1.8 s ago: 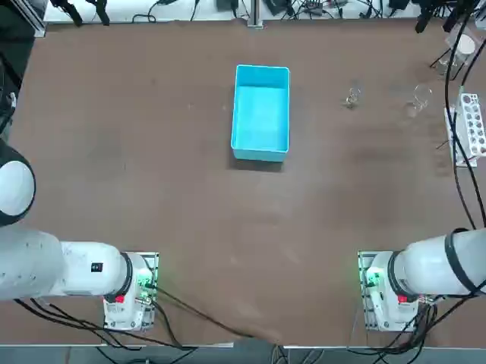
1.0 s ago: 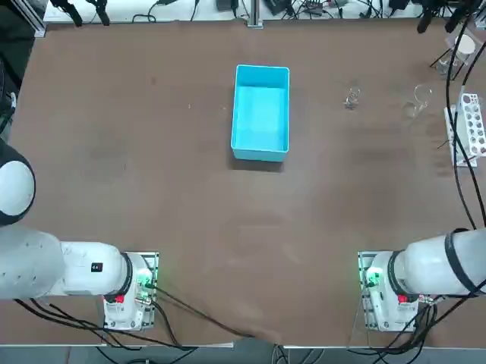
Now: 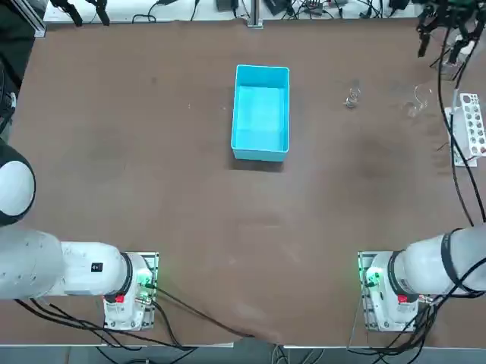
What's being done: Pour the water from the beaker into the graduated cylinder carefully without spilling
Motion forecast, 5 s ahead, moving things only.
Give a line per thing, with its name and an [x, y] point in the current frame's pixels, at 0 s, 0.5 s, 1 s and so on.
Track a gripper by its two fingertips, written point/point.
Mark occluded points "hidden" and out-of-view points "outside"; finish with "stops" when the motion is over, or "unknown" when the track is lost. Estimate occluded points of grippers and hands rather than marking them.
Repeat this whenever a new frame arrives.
right gripper: [421, 56]/[451, 63] [380, 66]/[401, 77] [352, 77]/[362, 93] [344, 84]/[347, 106] [347, 86]/[348, 109] [349, 87]/[350, 110] [350, 87]/[351, 110] [351, 90]/[352, 108] [353, 92]/[353, 105] [353, 92]/[354, 103] [354, 86]/[355, 97]

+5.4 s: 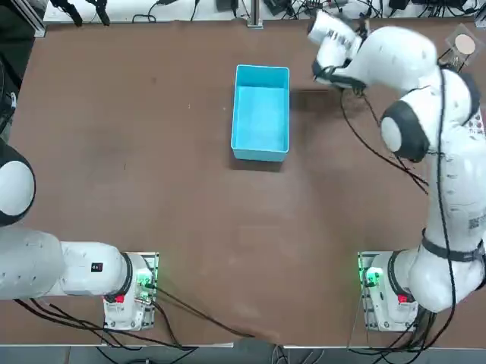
right gripper: [359, 75]/[361, 86] [380, 68]/[384, 79] [402, 75]/[409, 85] [415, 81]/[420, 93] [419, 84]/[423, 98] [421, 86]/[424, 99] [421, 86]/[423, 100] [420, 86]/[423, 100] [420, 86]/[423, 100] [421, 86]/[424, 99] [424, 83]/[429, 96]

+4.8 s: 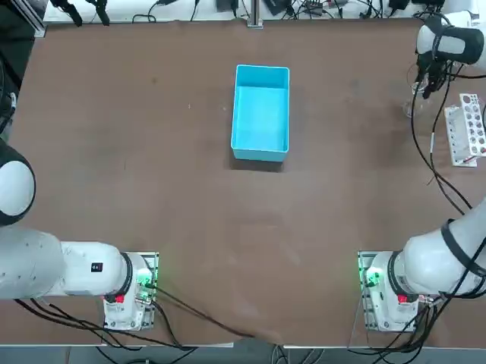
small glass beaker: [419, 88] [424, 84] hidden hidden hidden hidden hidden hidden hidden [358, 98] [358, 98]
right gripper: [421, 85]/[425, 99] [426, 81]/[433, 93] [404, 75]/[410, 86] [380, 77]/[384, 87] [364, 86]/[367, 97] [359, 92]/[361, 104] [358, 90]/[360, 106] [357, 88]/[360, 108] [357, 84]/[360, 106] [356, 73]/[362, 92] [364, 60]/[377, 76]

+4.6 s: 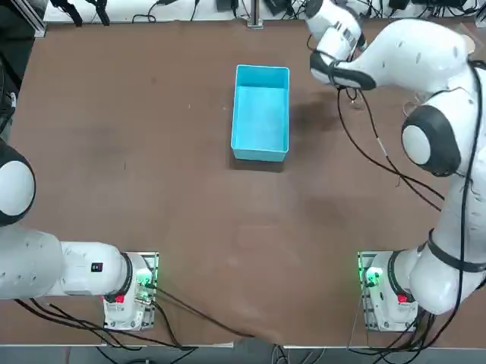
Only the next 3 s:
right gripper: [355, 70]/[363, 88] [368, 57]/[381, 72] [380, 44]/[400, 56] [392, 31]/[418, 39] [413, 29]/[440, 27] [408, 31]/[436, 27] [409, 32]/[437, 30]

